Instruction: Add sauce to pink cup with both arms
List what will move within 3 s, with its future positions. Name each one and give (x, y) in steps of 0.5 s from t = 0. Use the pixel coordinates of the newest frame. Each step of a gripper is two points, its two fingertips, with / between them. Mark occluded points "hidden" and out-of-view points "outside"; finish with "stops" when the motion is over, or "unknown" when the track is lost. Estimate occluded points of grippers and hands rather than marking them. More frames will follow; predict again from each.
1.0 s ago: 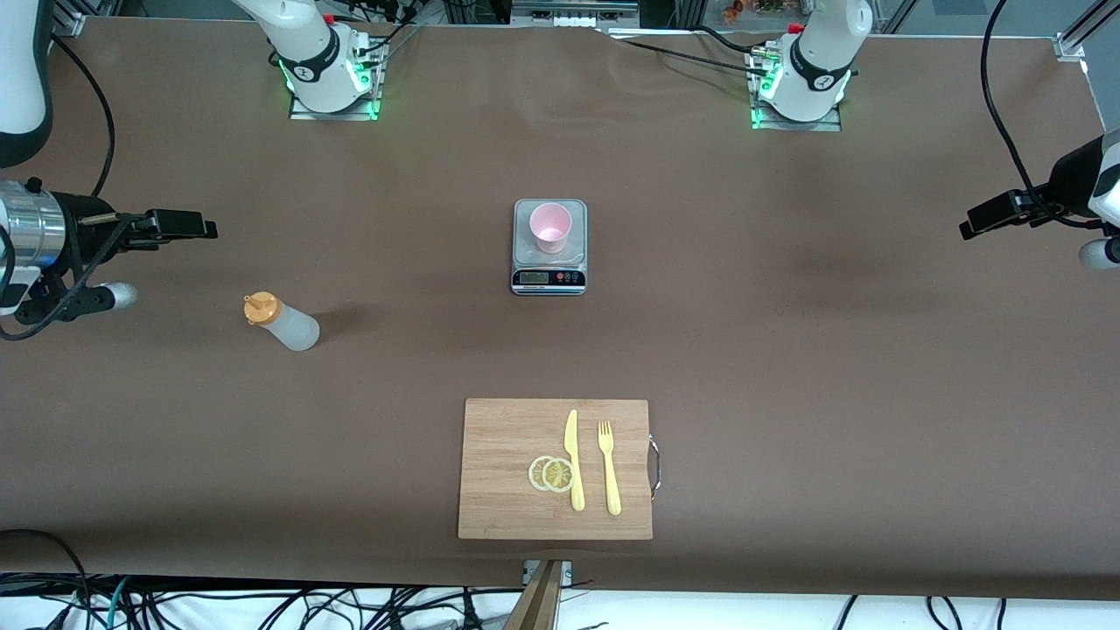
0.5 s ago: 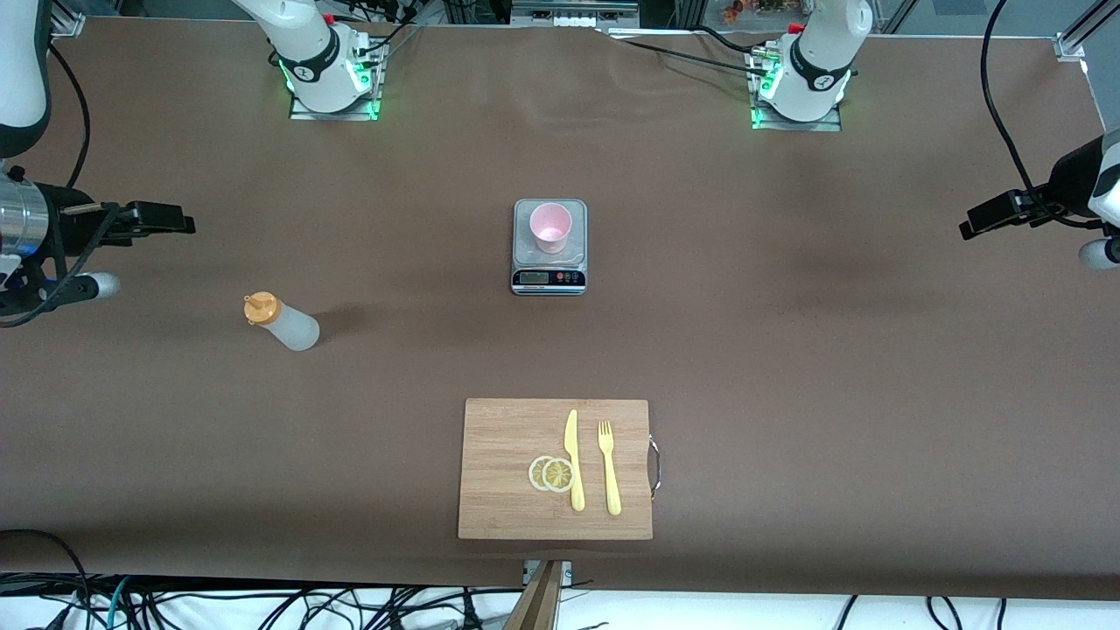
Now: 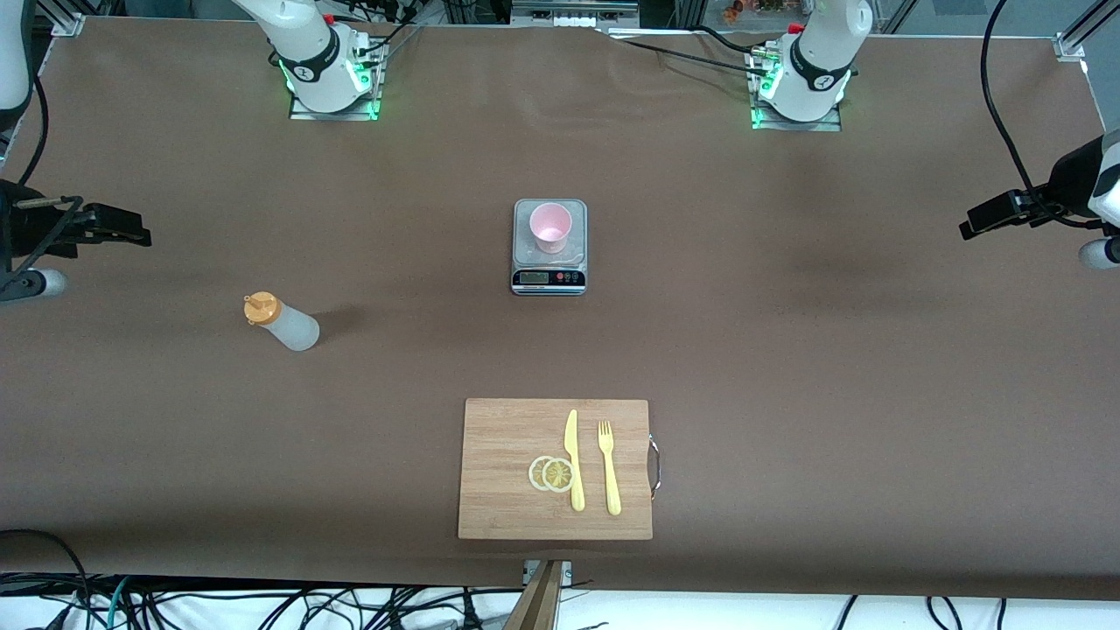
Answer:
robot's right gripper: (77, 250)/(145, 239) (59, 226)/(130, 217) (72, 203)/(141, 200) (77, 206)/(145, 204) stops

